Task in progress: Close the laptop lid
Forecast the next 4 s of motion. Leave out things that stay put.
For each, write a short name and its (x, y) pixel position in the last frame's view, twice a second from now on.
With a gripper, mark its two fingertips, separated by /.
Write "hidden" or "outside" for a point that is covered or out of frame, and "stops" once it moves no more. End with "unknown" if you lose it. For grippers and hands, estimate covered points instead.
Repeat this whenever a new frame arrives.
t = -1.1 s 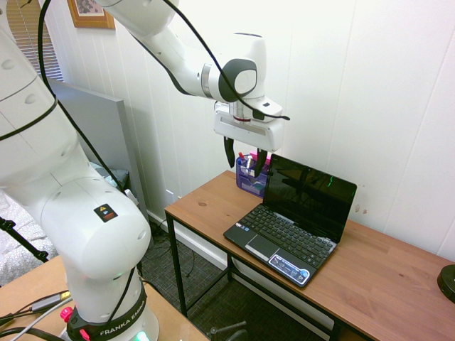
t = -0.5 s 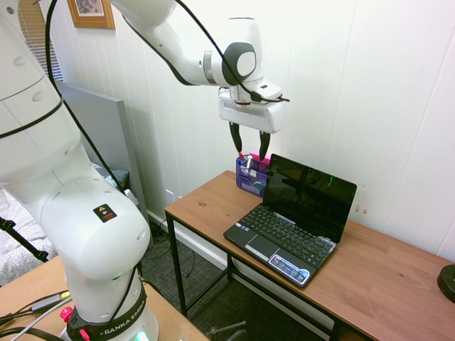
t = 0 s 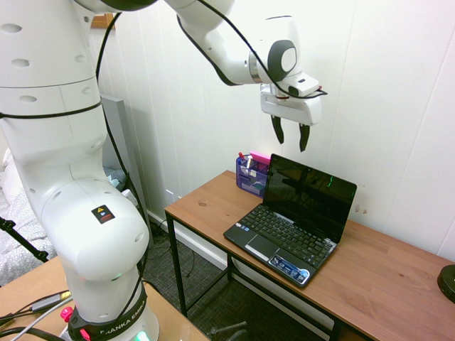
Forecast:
black laptop: (292, 221) (292, 221) (292, 221) (292, 221) (291, 221) (290, 222) (289, 224) (284, 235) (280, 244)
gripper: (302, 148)/(283, 141) (322, 155)/(304, 148) (324, 166)/(307, 158) (319, 169)/(307, 162) (316, 168)/(309, 164) (311, 171)/(311, 171) (300, 178)/(300, 178) (278, 206)/(278, 206) (263, 230)/(263, 230)

